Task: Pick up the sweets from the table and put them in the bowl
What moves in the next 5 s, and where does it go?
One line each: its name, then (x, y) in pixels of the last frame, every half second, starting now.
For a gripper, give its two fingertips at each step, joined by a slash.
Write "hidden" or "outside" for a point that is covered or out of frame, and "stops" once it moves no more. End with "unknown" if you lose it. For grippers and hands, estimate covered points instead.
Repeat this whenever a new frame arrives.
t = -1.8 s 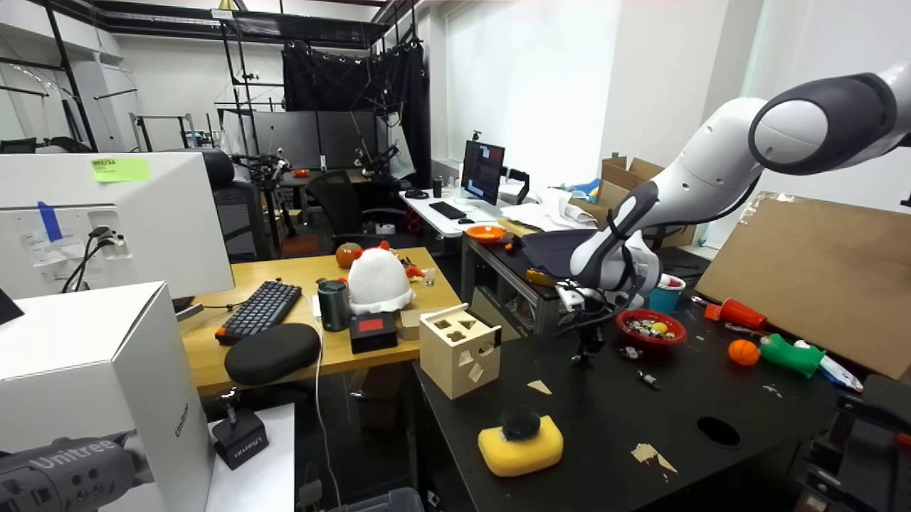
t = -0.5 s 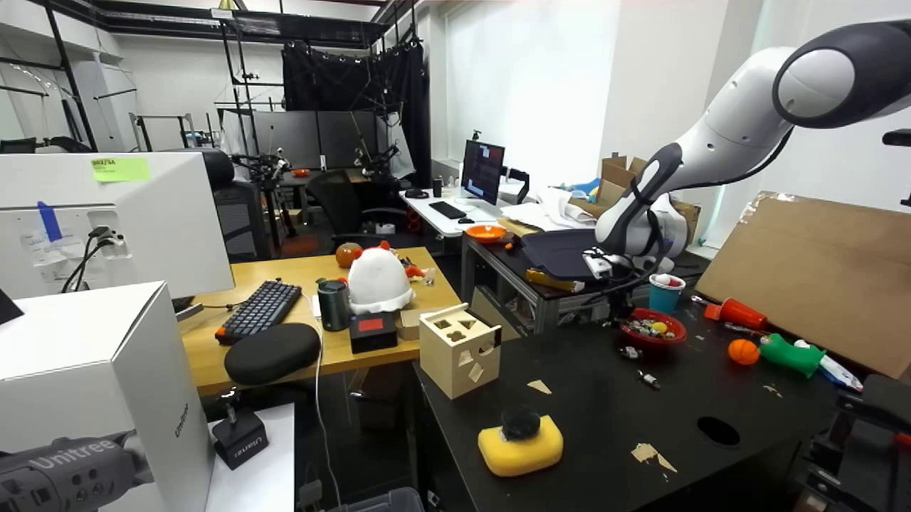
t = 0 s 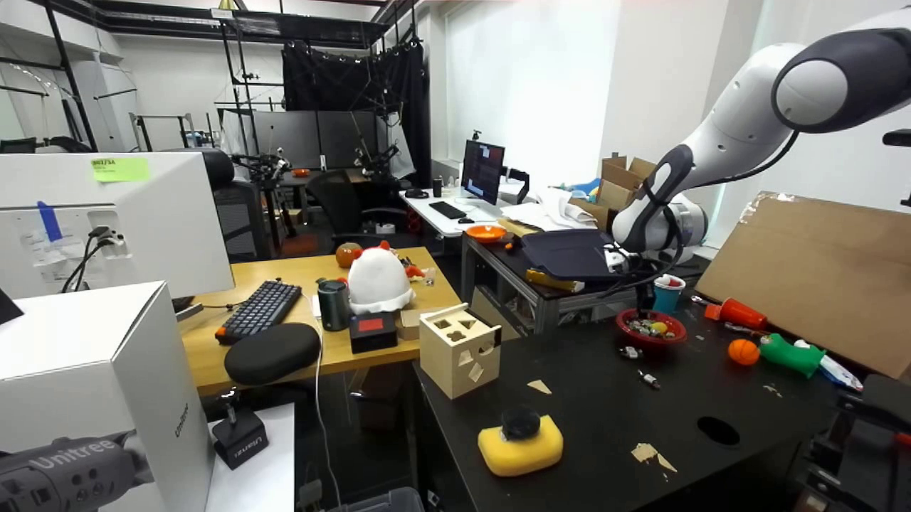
small dark wrapped sweet: (641, 316) (659, 379) stops
gripper: (643, 318)/(641, 312) (640, 323)/(636, 308) (618, 336)/(609, 319) (631, 357)/(620, 342) (653, 383)/(644, 369) (667, 394)/(660, 378) (662, 393)/(660, 376) (664, 396)/(663, 377) (650, 383)/(651, 364) (645, 377)/(646, 358) (649, 385)/(650, 366)

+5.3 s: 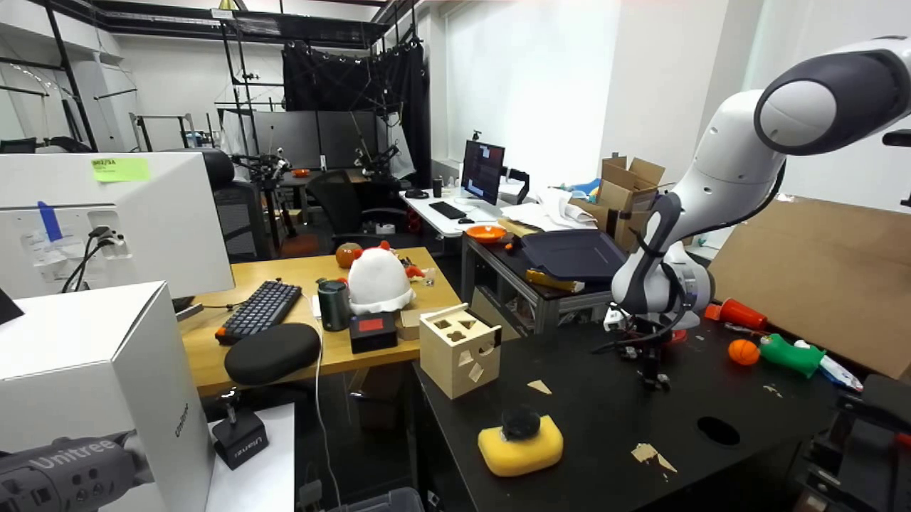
brown and white wrapped sweet: (651, 378) (648, 376) (638, 361) (642, 333) (658, 315) (658, 315) (655, 329) stops
gripper: (650, 389)/(650, 371) (647, 381)/(647, 374) (635, 364)/(636, 359) (641, 334)/(642, 329) (666, 310)/(667, 305) (659, 313)/(662, 298) (642, 334)/(647, 316) (649, 356)/(657, 341) (658, 370)/(673, 359) (663, 386)/(680, 376) (665, 396)/(682, 384)

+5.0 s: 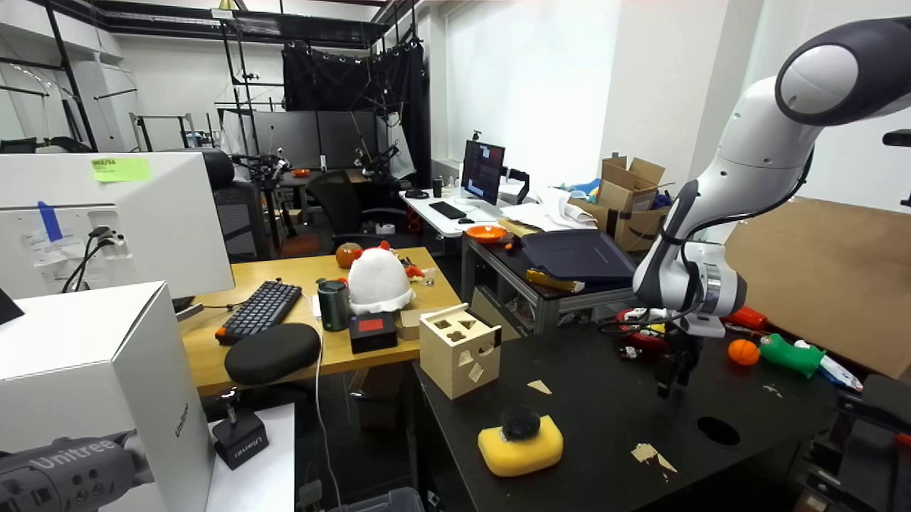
small dark wrapped sweet: (662, 380) (662, 380) (662, 380) (662, 380) (662, 380) (662, 377) (645, 350) (641, 323) (656, 307) (653, 327) (653, 327)
gripper: (665, 396)/(682, 384) (664, 393)/(681, 380) (669, 396)/(687, 382) (660, 389)/(677, 374) (659, 384)/(670, 374) (660, 377)/(663, 373) (637, 351)/(640, 347) (644, 329)/(646, 324) (656, 305)/(659, 298) (637, 316)/(644, 299) (624, 330)/(625, 312)

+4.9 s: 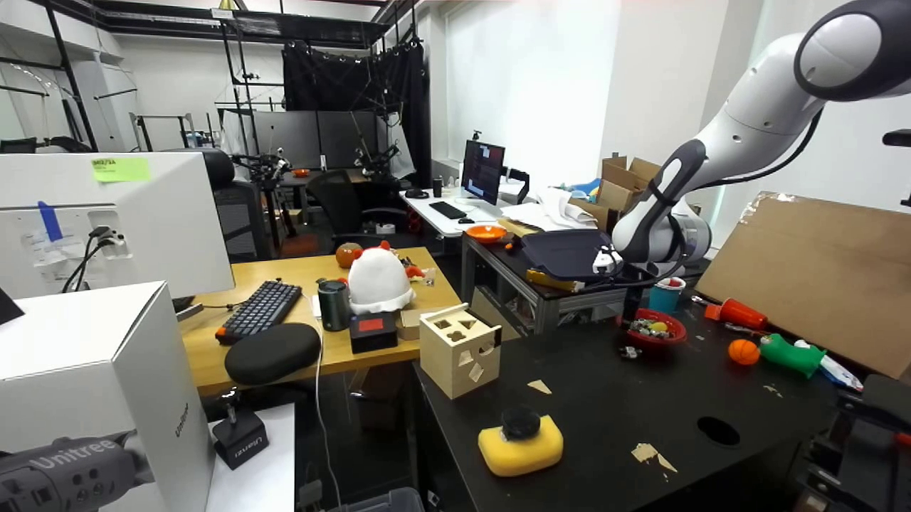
silvery wrapped sweet: (631, 353) (631, 353) (631, 353) (631, 353) (631, 353) (631, 353) (631, 353) (631, 353) (631, 353) (629, 353) (604, 346)
gripper: (625, 328)/(629, 311) (635, 339)/(623, 324) (650, 344)/(628, 332) (637, 348)/(615, 335) (643, 354)/(621, 341) (642, 357)/(621, 344) (644, 359)/(624, 346) (643, 361)/(625, 347) (635, 358)/(628, 352) (630, 356)/(628, 354) (603, 350)/(601, 348)

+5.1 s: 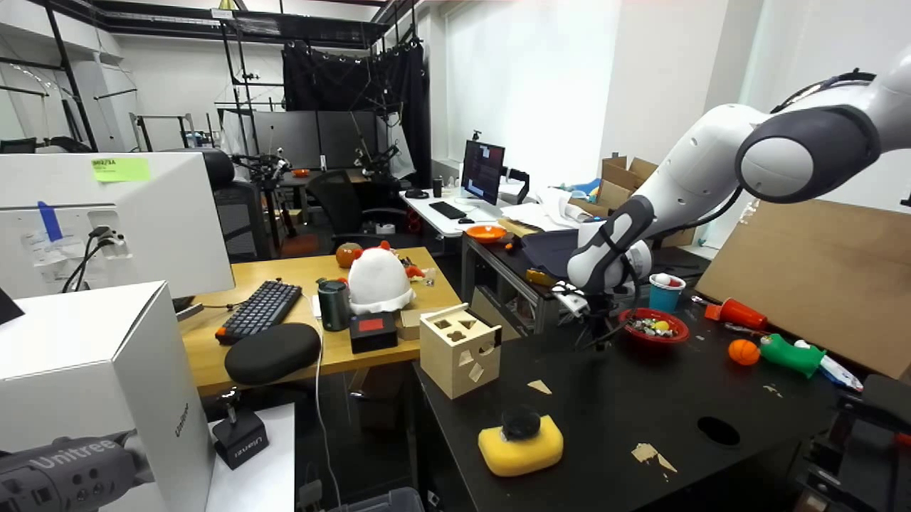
silvery wrapped sweet: (601, 346) (603, 334) (624, 319) (645, 314) (649, 317) (648, 322) stops
gripper: (600, 349)/(597, 346) (599, 336)/(597, 334) (619, 322)/(617, 319) (643, 314)/(642, 312) (648, 321)/(643, 310) (626, 330)/(614, 311) (618, 338)/(594, 320) (653, 355)/(613, 341) (675, 338)/(628, 332) (675, 301)/(629, 305) (668, 276)/(627, 286)

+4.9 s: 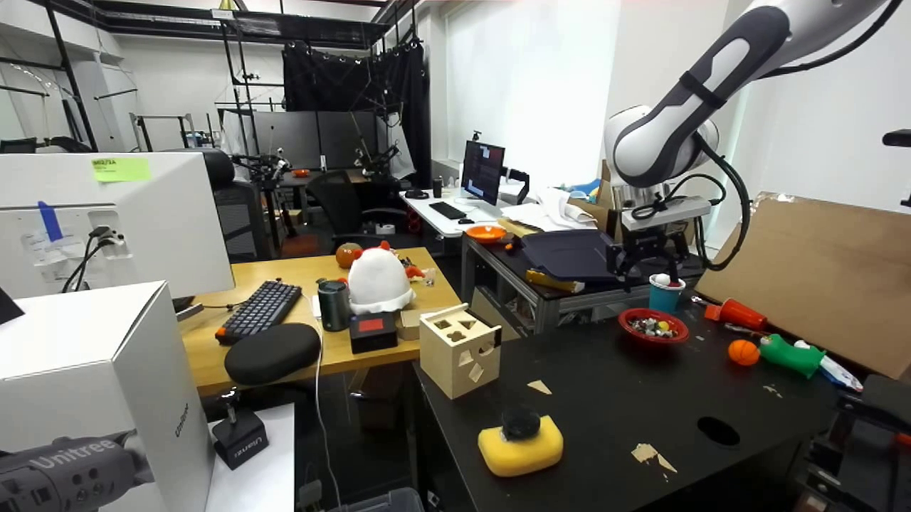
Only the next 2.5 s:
gripper: (671, 283)/(628, 291) (656, 261)/(619, 271) (641, 260)/(609, 265) (645, 251)/(614, 250) (658, 230)/(622, 229) (672, 212)/(631, 212)

